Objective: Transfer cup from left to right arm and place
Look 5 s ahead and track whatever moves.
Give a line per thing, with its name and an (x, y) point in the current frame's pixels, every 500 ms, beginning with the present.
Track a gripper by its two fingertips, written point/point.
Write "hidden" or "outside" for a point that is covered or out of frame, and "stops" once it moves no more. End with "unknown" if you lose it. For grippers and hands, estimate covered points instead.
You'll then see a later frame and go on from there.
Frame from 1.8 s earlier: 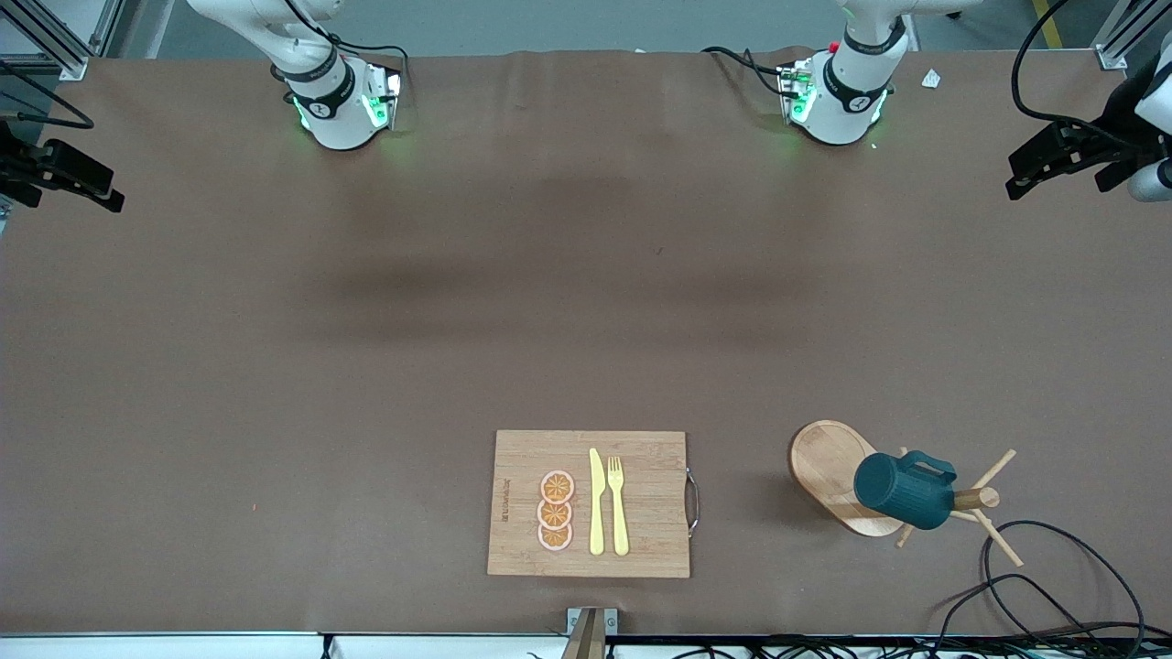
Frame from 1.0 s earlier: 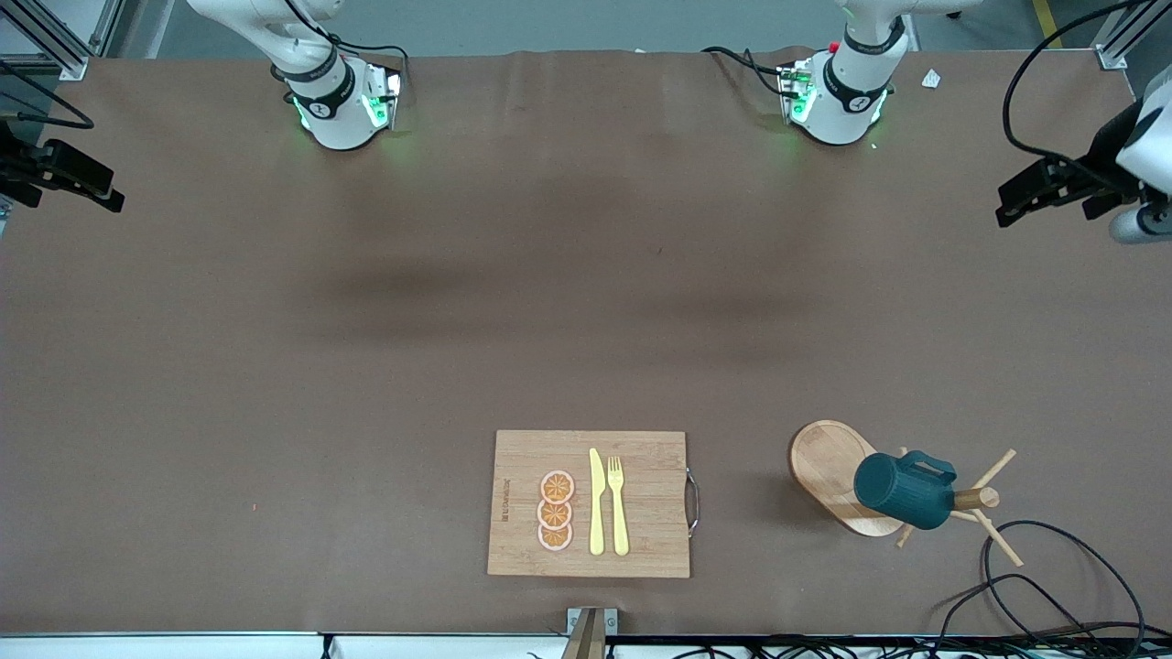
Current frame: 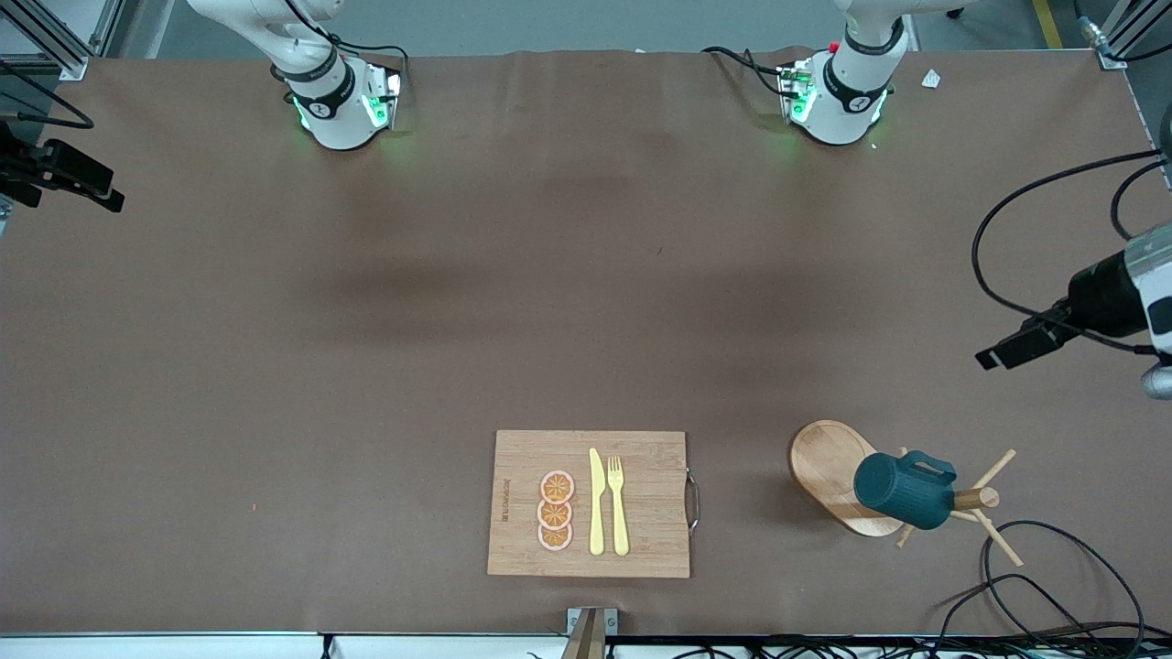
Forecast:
dark teal cup: (905, 489) (905, 489) (905, 489) (905, 489) (905, 489) (905, 489) (903, 487) (894, 487) (857, 462) (749, 417) (651, 370)
robot's left gripper: (982, 364)/(1024, 332) (963, 430)/(976, 379) (949, 468)/(945, 410) (935, 494)/(923, 436) (922, 506)/(909, 448) (916, 509)/(903, 452) (906, 512)/(892, 459) (901, 512)/(888, 462) (869, 492)/(861, 441) (739, 442)/(742, 392) (629, 384)/(647, 342)

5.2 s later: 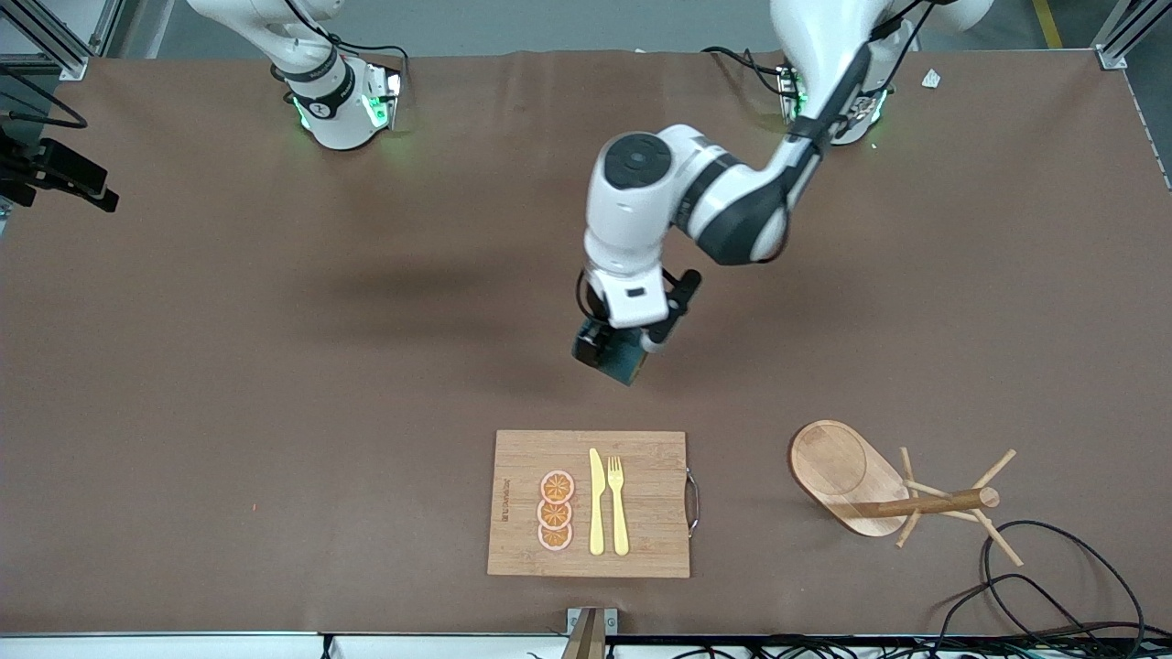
dark teal cup: (612, 350) (587, 331) (579, 321) (568, 335) (559, 333) stops
robot's left gripper: (592, 361)/(616, 325) (553, 330)/(587, 304) (553, 325)/(590, 305) (545, 343)/(585, 331) (536, 339)/(577, 332) (530, 319)/(575, 312) (518, 263)/(562, 250) (512, 227)/(558, 205) (589, 271)/(635, 235) (723, 352)/(775, 312) (839, 377)/(903, 349)
robot's right gripper: (35, 200)/(112, 205) (46, 214)/(121, 219) (57, 227)/(130, 232) (57, 227)/(130, 232) (56, 229)/(129, 234) (54, 234)/(128, 239) (71, 262)/(142, 267) (108, 301)/(174, 305) (204, 327)/(263, 328) (329, 324)/(383, 331) (443, 317)/(494, 323)

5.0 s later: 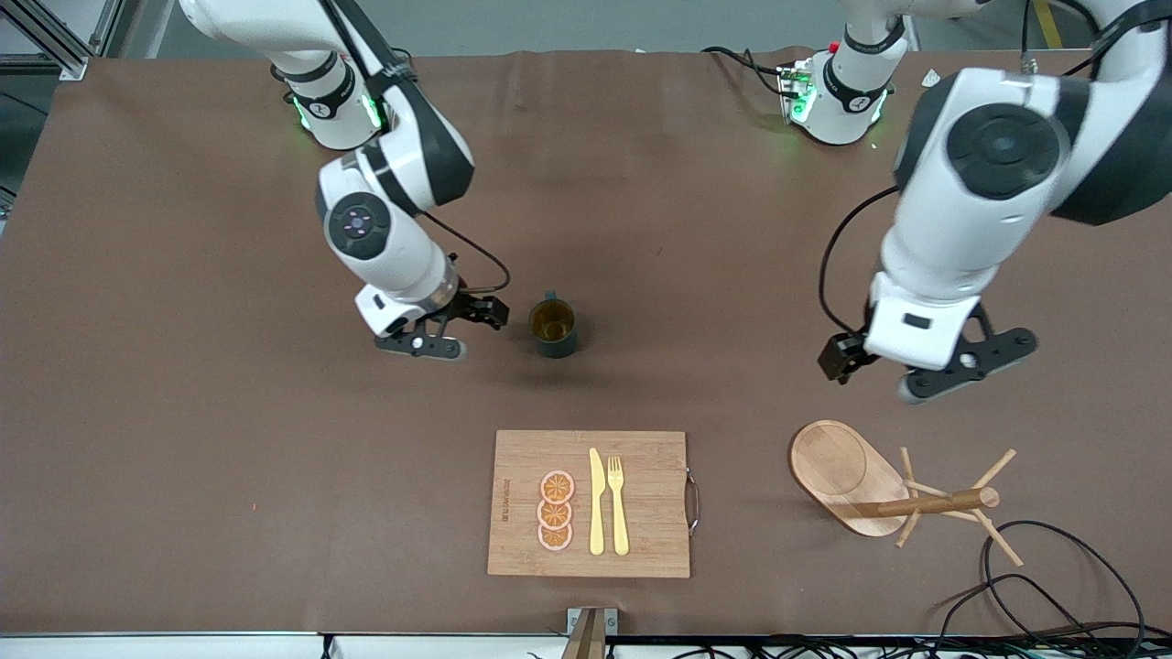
dark teal cup: (553, 326) (553, 326) (553, 326) (544, 327) (488, 334) (424, 340) (311, 335) (248, 324) (255, 321) (261, 322) (266, 324)
robot's left gripper: (841, 377)/(906, 349) (918, 327)/(990, 310) (970, 258)/(1053, 256) (984, 233)/(1068, 232) (965, 231)/(1046, 232) (941, 221)/(1022, 223) (941, 220)/(1022, 222) (945, 220)/(1026, 221) stops
robot's right gripper: (445, 318)/(496, 324) (489, 321)/(537, 326) (507, 325)/(543, 327) (531, 325)/(537, 325) (503, 337)/(505, 336) (403, 353)/(404, 352) (284, 352)/(285, 350) (225, 343)/(226, 341) (240, 338)/(240, 336) stops

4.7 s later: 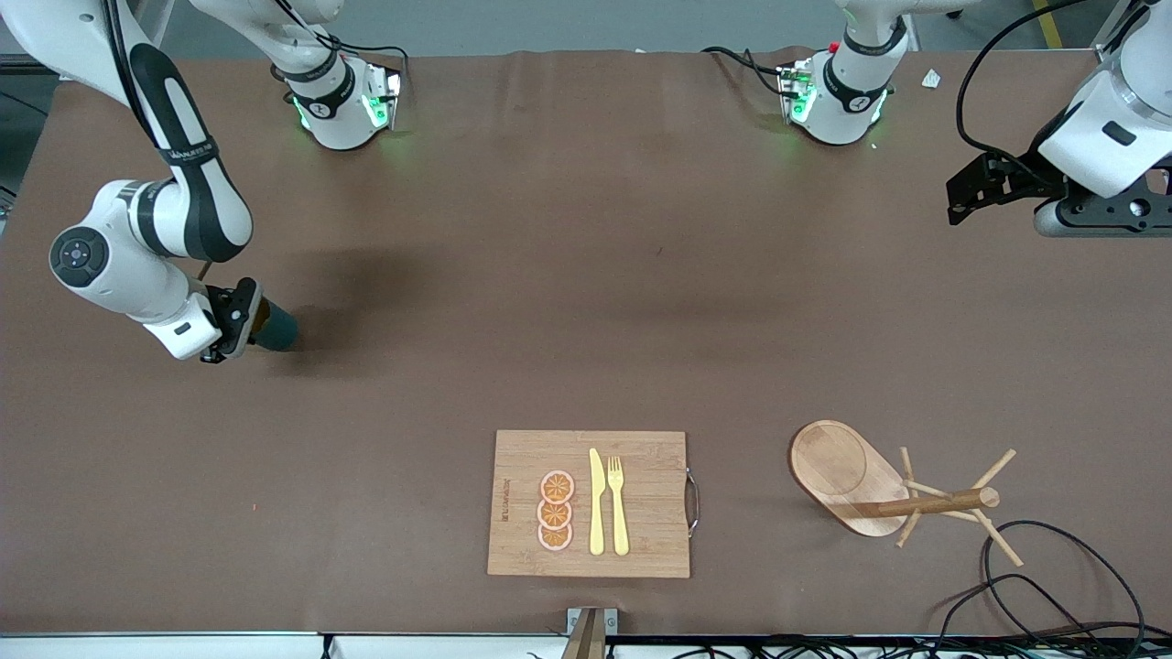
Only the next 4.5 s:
robot's right gripper: (247, 340)/(248, 338) (245, 348)/(252, 324) (205, 341)/(229, 293) (148, 326)/(193, 283) (92, 293)/(156, 268) (65, 270)/(138, 260) (63, 267)/(137, 259) (52, 249)/(127, 242) (43, 216)/(120, 212) (41, 195)/(118, 194)

